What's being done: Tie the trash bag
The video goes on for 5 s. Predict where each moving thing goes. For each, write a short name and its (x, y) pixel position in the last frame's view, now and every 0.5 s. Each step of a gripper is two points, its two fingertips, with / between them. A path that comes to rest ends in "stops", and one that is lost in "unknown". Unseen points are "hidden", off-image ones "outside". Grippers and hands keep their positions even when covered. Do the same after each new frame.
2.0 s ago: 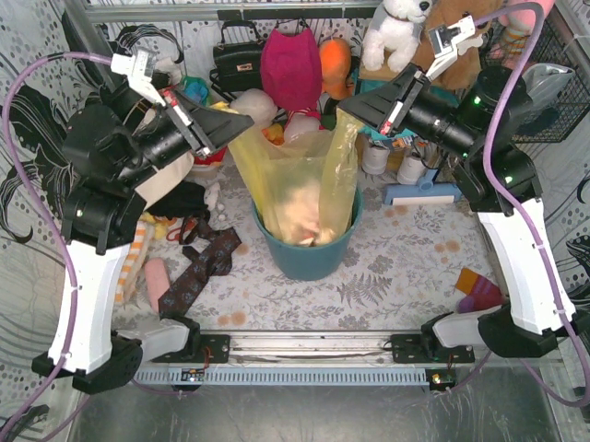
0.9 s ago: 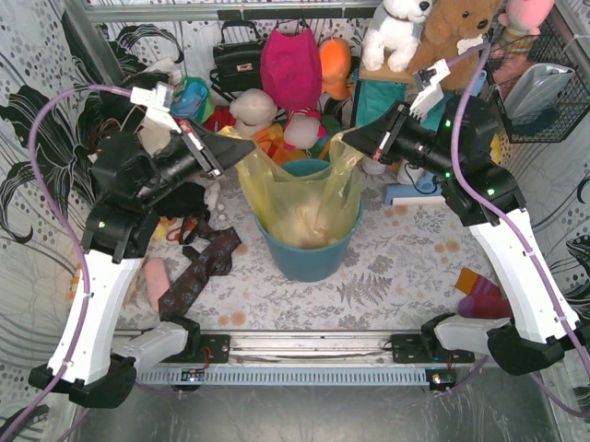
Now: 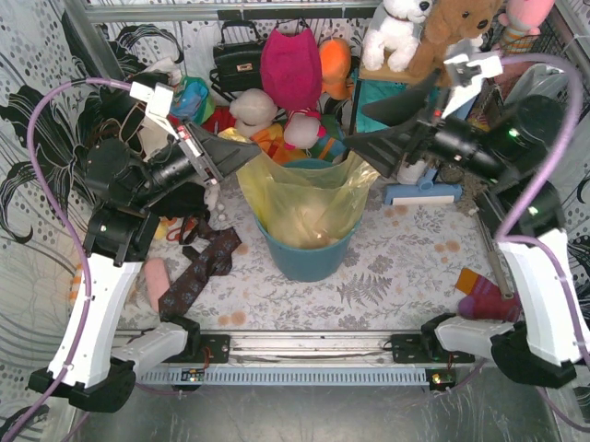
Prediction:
robot's left gripper: (255, 144)/(258, 146) (213, 131)/(232, 137) (198, 143)/(218, 148) (190, 149)/(212, 158) (219, 150)/(246, 172) (233, 142)/(258, 185) (250, 136)/(265, 164) (266, 157)/(267, 159) (274, 178)/(274, 180) (274, 184)/(274, 185) (273, 186)/(273, 187)
robot's right gripper: (344, 136)/(360, 108) (295, 157)/(301, 123) (231, 153)/(238, 115) (224, 139)/(224, 138) (233, 137)/(233, 137) (236, 141)/(236, 141) (237, 147)/(237, 147) (238, 148)/(238, 148) (238, 147)/(238, 147) (237, 149)/(238, 140) (312, 131)/(332, 107)

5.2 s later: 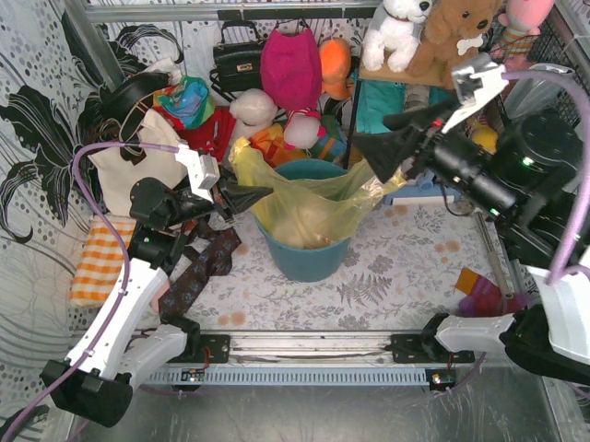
robot's left gripper: (273, 186)/(273, 187) (271, 184)/(274, 192) (242, 150)/(258, 186) (237, 115)/(250, 170) (333, 146)/(336, 198) (355, 166)/(351, 214) (364, 194)/(363, 199) (358, 217)/(357, 219) (356, 200)/(352, 231) (341, 172)/(339, 209) (347, 154)/(351, 198)
robot's right gripper: (353, 136)/(379, 119) (378, 180)/(400, 178) (376, 169)/(377, 168) (361, 150)/(361, 150) (355, 161)/(355, 161) (347, 180)/(347, 180) (344, 177)/(344, 177) (348, 171)/(348, 171) (348, 170)/(348, 170) (344, 175)/(344, 175) (339, 179)/(339, 179)

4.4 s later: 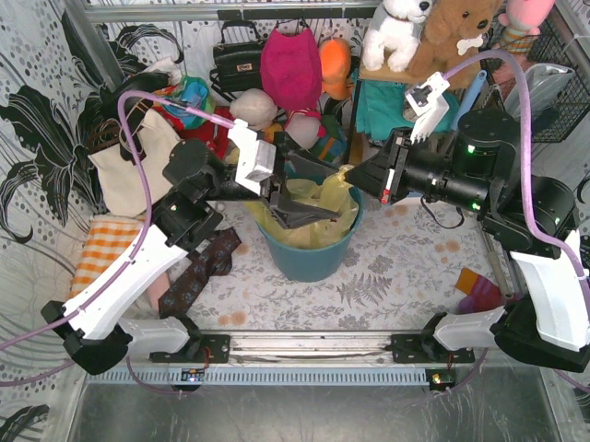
robot's left gripper: (341, 172)/(339, 212) (347, 157)/(351, 200) (350, 172)/(350, 196) (345, 190)/(345, 190) (332, 214)/(332, 214) (329, 226)/(329, 226) (328, 231)/(328, 231) (320, 238)/(320, 238) (318, 217)/(318, 217) (312, 193)/(312, 193) (305, 184)/(305, 184)
robot's right gripper: (345, 175)/(345, 175) (340, 177)/(340, 177) (340, 180)/(340, 180) (339, 177)/(348, 173) (290, 132)/(313, 118) (262, 164)/(278, 141) (253, 172)/(267, 145) (237, 167)/(241, 160) (273, 155)/(273, 155) (297, 163)/(297, 163) (313, 175)/(313, 175)

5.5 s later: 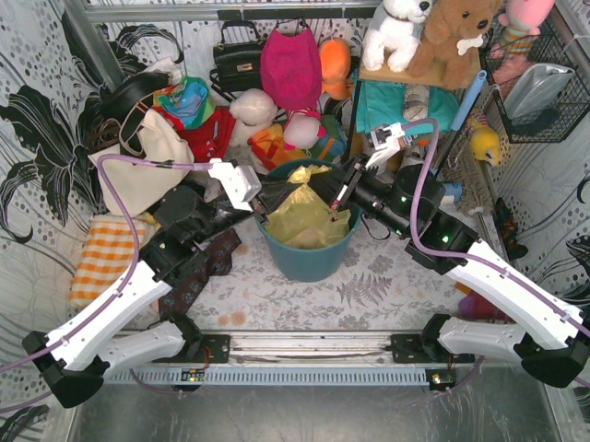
robot's left gripper: (302, 179)/(302, 180) (299, 175)/(299, 176) (301, 184)/(302, 185) (302, 196)/(302, 196) (298, 183)/(298, 183) (289, 189)/(289, 189) (316, 209)/(316, 209) (317, 219)/(317, 219) (322, 202)/(322, 202) (323, 199)/(323, 199) (324, 196)/(321, 214)
robot's right gripper: (305, 177)/(305, 177) (301, 180)/(301, 180) (305, 176)/(305, 176) (297, 168)/(297, 168) (295, 170)/(295, 170) (311, 172)/(311, 172) (305, 179)/(305, 179) (313, 173)/(333, 163) (324, 197)/(340, 177) (318, 207)/(330, 194) (318, 193)/(318, 193)

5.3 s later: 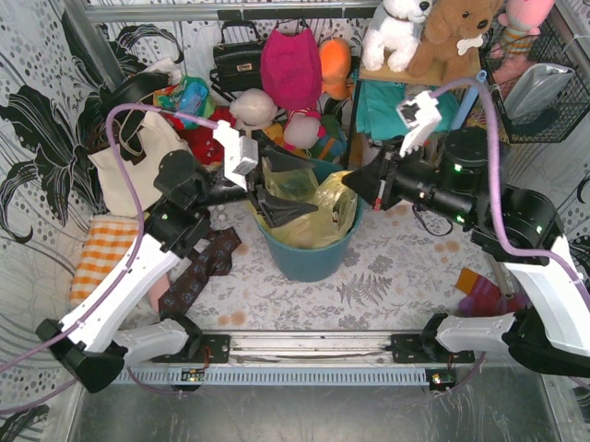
robot's left gripper: (313, 163)/(319, 204) (331, 172)/(358, 214) (322, 168)/(359, 194) (334, 158)/(369, 183) (356, 160)/(366, 168) (348, 166)/(348, 166) (353, 211)/(353, 211) (355, 222)/(355, 222) (357, 212)/(348, 229) (310, 149)/(323, 187) (336, 174)/(360, 208)
robot's right gripper: (343, 178)/(343, 178) (357, 162)/(357, 162) (369, 156)/(369, 156) (365, 156)/(365, 156) (360, 159)/(360, 159) (350, 153)/(379, 160) (330, 202)/(350, 160) (343, 244)/(348, 202) (349, 211)/(349, 211) (351, 182)/(351, 182) (354, 162)/(354, 162)

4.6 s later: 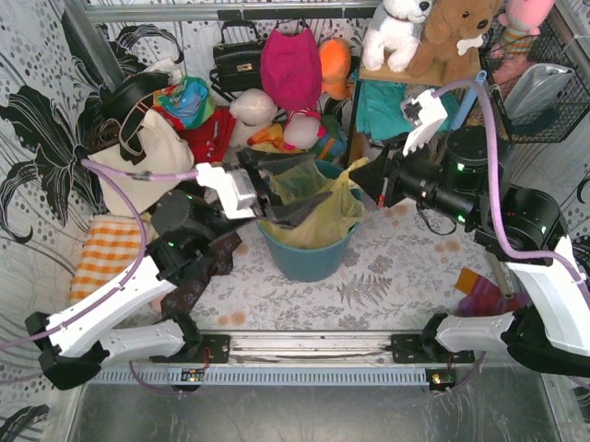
yellow plastic trash bag: (308, 202) (299, 196) (295, 193) (293, 192) (293, 192) (293, 192) (293, 192) (293, 192) (291, 194) (290, 197) (289, 199)
robot's left gripper: (314, 154)/(333, 191) (338, 174)/(363, 204) (351, 177)/(364, 191) (350, 173)/(364, 187) (354, 173)/(364, 183) (350, 170)/(363, 182) (347, 169)/(363, 186) (349, 177)/(354, 182) (354, 188)/(354, 188) (334, 204)/(334, 204) (343, 226)/(343, 226)
robot's right gripper: (351, 172)/(351, 172) (356, 166)/(356, 166) (354, 172)/(354, 172) (352, 175)/(352, 175) (352, 176)/(352, 176) (353, 176)/(353, 176) (353, 178)/(353, 178) (352, 177)/(352, 177) (350, 173)/(366, 174) (310, 163)/(331, 144) (249, 169)/(269, 139)

